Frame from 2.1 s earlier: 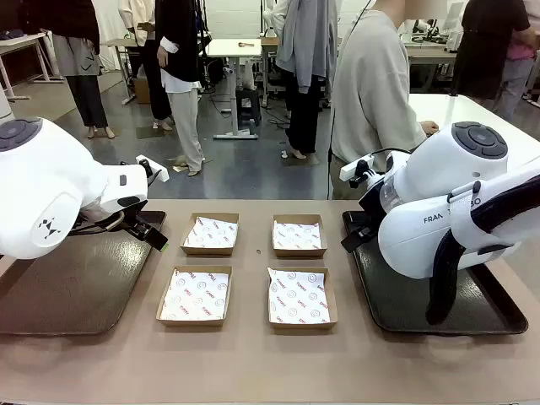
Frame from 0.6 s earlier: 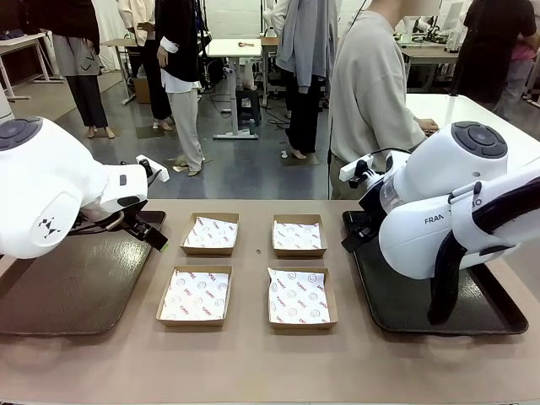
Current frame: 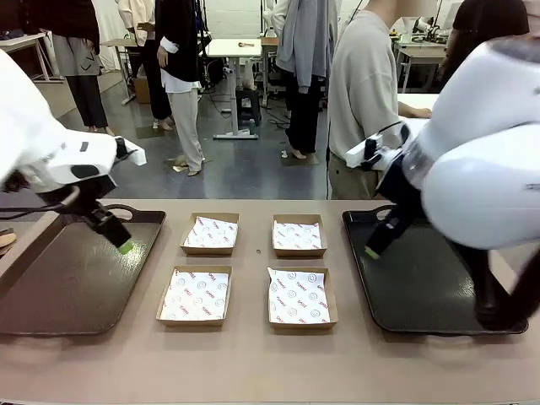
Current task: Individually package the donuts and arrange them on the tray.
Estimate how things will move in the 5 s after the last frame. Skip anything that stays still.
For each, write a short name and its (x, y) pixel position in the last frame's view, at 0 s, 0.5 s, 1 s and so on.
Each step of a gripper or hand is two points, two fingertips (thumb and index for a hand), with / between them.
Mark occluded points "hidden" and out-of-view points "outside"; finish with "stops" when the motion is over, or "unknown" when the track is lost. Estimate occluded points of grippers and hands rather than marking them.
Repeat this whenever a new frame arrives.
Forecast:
yellow frosted donut: hidden hidden (376, 128) (322, 129) (275, 129) (254, 133) (237, 136) (233, 140) (225, 146) (225, 145) (237, 144)
dark donut with colourful sprinkles: hidden hidden (405, 137) (336, 140) (276, 140) (243, 144) (218, 148) (222, 155) (217, 163) (218, 164) (230, 162)
red frosted donut: hidden hidden (424, 129) (370, 136) (314, 141) (283, 149) (260, 155) (270, 159) (268, 164) (269, 165) (281, 164)
chocolate frosted donut: hidden hidden (394, 122) (352, 127) (309, 131) (290, 137) (274, 142) (275, 143) (268, 146) (269, 146) (280, 145)
small black serving tray: hidden hidden (402, 134) (348, 139) (294, 142) (266, 147) (245, 153) (249, 158) (245, 163) (245, 163) (257, 161)
hand on the left: outside outside (376, 140)/(369, 148) (306, 139)/(299, 145) (249, 136)/(244, 141) (221, 136)/(216, 140) (198, 138)/(192, 140) (193, 148)/(186, 151) (186, 156)/(178, 160) (185, 157)/(178, 161) (198, 154)/(192, 158)
hand on the right: (429, 112)/(433, 116) (431, 113)/(434, 117) (423, 120)/(427, 123) (385, 132)/(391, 136) (340, 141)/(347, 145) (316, 152)/(323, 155) (299, 160)/(306, 164) (309, 160)/(317, 164) (307, 161)/(314, 165) (307, 161)/(314, 165) (318, 161)/(326, 164)
robot's left gripper: (125, 251)/(99, 228) (98, 256)/(72, 233) (99, 259)/(74, 236) (114, 231)/(93, 238) (43, 145)/(58, 194) outside/(6, 216) outside outside outside outside outside
robot's right gripper: (403, 228)/(375, 255) (455, 239)/(424, 268) (451, 241)/(420, 271) (470, 228)/(437, 220) outside outside outside stops

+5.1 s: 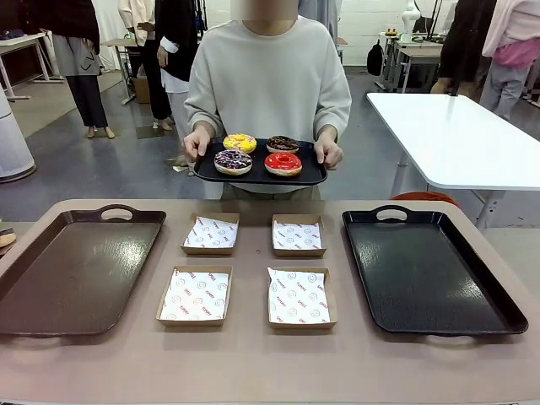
yellow frosted donut: (240, 143) (244, 141) (247, 139) stops
dark donut with colourful sprinkles: (233, 162) (238, 159) (243, 156) (246, 154) stops
red frosted donut: (283, 164) (287, 161) (291, 158) (294, 155) stops
chocolate frosted donut: (283, 145) (286, 143) (289, 141) stops
small black serving tray: (260, 161) (264, 159) (268, 156) (271, 154) stops
hand on the left: (202, 154)/(195, 158) (206, 151)/(200, 156) (211, 149)/(205, 154) (213, 147)/(208, 153) stops
hand on the right: (321, 161)/(328, 164) (324, 158)/(331, 162) (327, 155)/(334, 160) (329, 153)/(336, 158) stops
robot's left gripper: outside (100, 161)/(66, 191) (152, 223)/(107, 232) (175, 269)/(131, 273) (190, 287)/(148, 288) (190, 287)/(149, 288) (187, 286)/(146, 285) (184, 290)/(143, 287) (182, 289)/(152, 287) (172, 290)/(162, 290) (170, 286)/(169, 286)

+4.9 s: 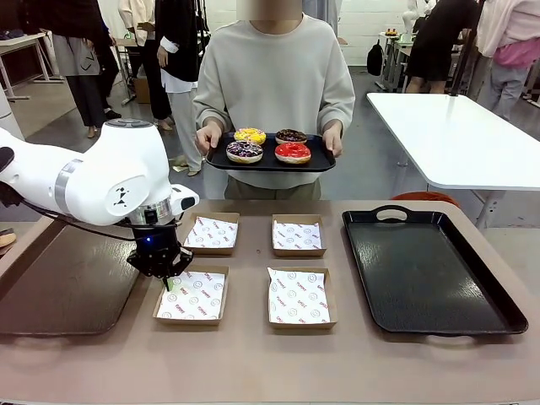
paper-lined cardboard box: (192, 294) (199, 255) (206, 215) (212, 191) (213, 186) (213, 186) (213, 186) (213, 188) (213, 189) (200, 184) (151, 181)
yellow frosted donut: (251, 137) (251, 137) (251, 137) (251, 141) (248, 133) (243, 136) (234, 168) (218, 187) (220, 189) (209, 185) (162, 182)
dark donut with colourful sprinkles: (245, 152) (245, 152) (246, 152) (246, 156) (248, 159) (252, 160) (253, 162) (257, 162) (259, 158) (250, 163) (242, 165)
red frosted donut: (293, 153) (294, 153) (294, 153) (294, 157) (295, 160) (298, 162) (299, 163) (303, 163) (307, 160) (298, 163) (290, 163)
chocolate frosted donut: (291, 138) (292, 138) (292, 138) (292, 141) (293, 143) (296, 144) (298, 144) (301, 144) (303, 144) (293, 148) (284, 150)
small black serving tray: (271, 152) (271, 152) (272, 153) (272, 156) (274, 158) (276, 160) (277, 161) (281, 160) (284, 158) (275, 162) (267, 164)
hand on the left: (213, 146)/(208, 151) (215, 142)/(208, 148) (216, 138)/(208, 145) (254, 126)/(244, 135) (261, 127)/(253, 132) (257, 131)/(247, 137) (256, 168)/(244, 175) (241, 174)/(223, 183) (227, 129)/(218, 141) (216, 151)/(211, 157) (206, 155)/(201, 160)
hand on the right: (329, 149)/(336, 154) (330, 149)/(337, 154) (331, 149)/(337, 154) (330, 152)/(337, 158) (331, 156)/(338, 161) (333, 158)/(340, 163) (335, 159)/(341, 163) (339, 159)/(346, 163) (342, 157)/(349, 162) (332, 159)/(339, 164) (324, 159)/(331, 163)
robot's left gripper: (169, 288)/(168, 288) (167, 268)/(167, 268) (177, 207)/(176, 207) (186, 178)/(185, 178) (189, 176)/(188, 176) (188, 177)/(187, 177) (188, 177)/(187, 177) (188, 177)/(187, 177) (188, 177)/(187, 177) (180, 172)/(180, 172) (125, 169)/(124, 169)
robot's right gripper: outside outside outside outside outside outside outside outside outside outside (513, 234)/(479, 202)

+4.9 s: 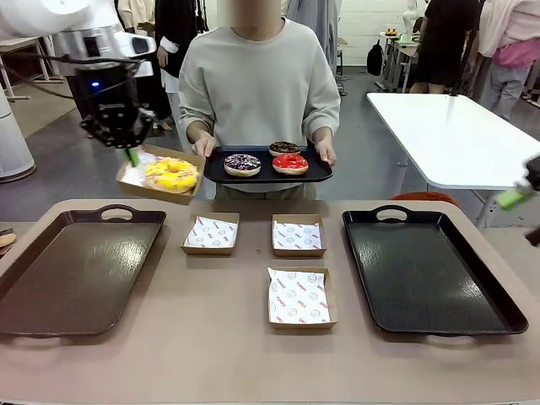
paper-lined cardboard box: (160, 174) (112, 208) (100, 220) (97, 225) (96, 226) (86, 242) (77, 258) (68, 274) (66, 281) (68, 287) (70, 289)
yellow frosted donut: (172, 175) (123, 209) (111, 222) (108, 228) (107, 229) (97, 245) (88, 261) (79, 277) (77, 284) (79, 290) (81, 291)
dark donut with colourful sprinkles: (242, 165) (240, 164) (244, 161) (245, 159) (248, 158) (249, 156) stops
red frosted donut: (290, 164) (289, 162) (292, 160) (293, 160) (295, 159) (296, 157) stops
chocolate frosted donut: (284, 150) (283, 148) (287, 145) (290, 144) (294, 143) stops
small black serving tray: (267, 164) (266, 163) (269, 160) (271, 158) (273, 158) stops
hand on the left: (207, 155)/(201, 159) (204, 154)/(200, 161) (209, 151)/(205, 158) (213, 148)/(209, 155) (216, 146)/(211, 153) stops
hand on the right: (324, 159)/(332, 164) (322, 156)/(329, 161) (325, 155)/(333, 160) (328, 155)/(335, 160) (331, 153)/(337, 159) stops
robot's left gripper: (139, 164)/(138, 164) (87, 197)/(86, 197) (71, 212)/(70, 212) (72, 215)/(71, 215) (72, 215)/(71, 215) (67, 229)/(66, 229) (50, 252)/(50, 252) (45, 265)/(44, 265) (41, 268)/(40, 268) (46, 277)/(46, 277) (58, 276)/(41, 276)
robot's right gripper: (534, 245)/(505, 209) (440, 225)/(394, 205) (396, 250)/(349, 237) (390, 253)/(344, 238) (388, 254)/(342, 240) (381, 272)/(334, 263) (362, 296)/(318, 293) (356, 306)/(312, 305) (357, 300)/(314, 301) (356, 299)/(313, 298) (340, 305)/(327, 305)

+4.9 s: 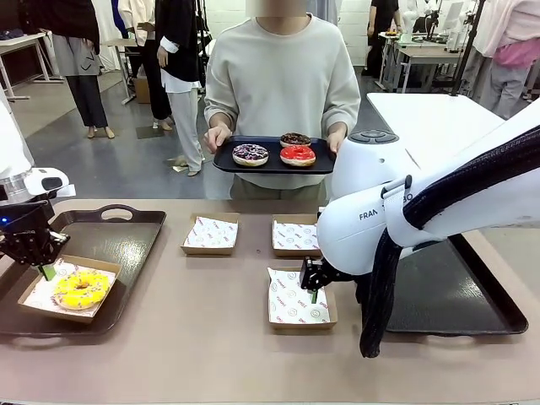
paper-lined cardboard box: (301, 298) (301, 298) (303, 298) (303, 296) (312, 260) (329, 196) (312, 181) (295, 181) (290, 181) stops
dark donut with colourful sprinkles: (251, 154) (251, 154) (251, 153) (250, 153) (249, 152) (249, 152) (249, 155) (252, 145) (268, 145) (287, 178) (288, 180)
hand on the left: (219, 144)/(213, 151) (219, 144)/(214, 150) (219, 143)/(214, 150) (219, 143)/(213, 149) (218, 142)/(212, 149) (229, 136)/(219, 145) (253, 141)/(242, 151) (265, 137)/(254, 147) (281, 133)/(272, 146) (305, 161)/(299, 179) (261, 136)/(254, 154)
robot's left gripper: (53, 277)/(45, 277) (66, 272)/(32, 272) (67, 271)/(32, 272) (72, 268)/(30, 270) (75, 223)/(49, 240) (14, 200)/(10, 236) outside outside stops
robot's right gripper: (346, 304)/(321, 303) (342, 304)/(326, 304) (335, 305)/(335, 305) (335, 304)/(334, 304) (349, 264)/(348, 264) (370, 190)/(370, 190) (342, 179)/(341, 178) (324, 178)/(323, 178) (319, 179)/(318, 179) stops

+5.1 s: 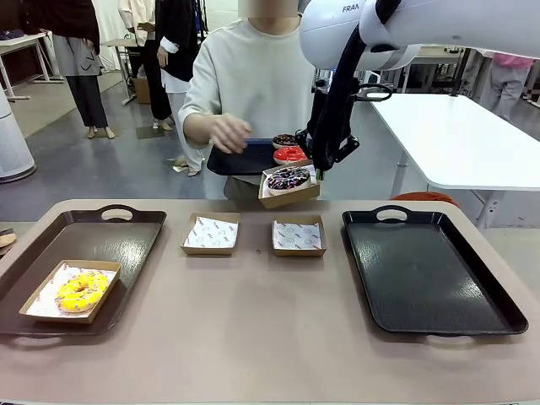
paper-lined cardboard box: (289, 184) (289, 184) (289, 184) (309, 176) (375, 181) (402, 228) (415, 257) (414, 265) stops
dark donut with colourful sprinkles: (289, 180) (289, 180) (289, 180) (306, 173) (368, 179) (394, 227) (406, 257) (405, 264) stops
red frosted donut: (290, 156) (283, 158) (283, 159) (284, 155) (291, 153) (296, 151) stops
chocolate frosted donut: (287, 143) (282, 144) (281, 147) (282, 143) (289, 139) (294, 138) stops
small black serving tray: (268, 157) (262, 159) (261, 159) (263, 156) (270, 153) (275, 151) stops
hand on the left: (250, 129)/(243, 147) (206, 153)/(200, 159) (204, 154)/(199, 160) (206, 151)/(200, 157) (213, 148)/(208, 154) (219, 145)/(213, 151) stops
hand on the right: (326, 152)/(332, 157) (319, 154)/(326, 159) (318, 154)/(325, 159) (320, 150)/(327, 154) (327, 148)/(333, 154) (331, 147)/(338, 153) stops
robot's left gripper: outside outside outside outside (44, 155)/(26, 193) (125, 178)/(92, 201) (168, 203)/(130, 214) (184, 223)/(147, 225) (202, 233)/(167, 232) (207, 233)/(173, 232) (207, 233)/(173, 232)
robot's right gripper: (319, 178)/(319, 178) (319, 178)/(319, 178) (319, 178)/(319, 178) (325, 175)/(324, 174) (409, 178)/(408, 178) (448, 230)/(447, 230) (451, 259)/(450, 259) (449, 265)/(448, 265) stops

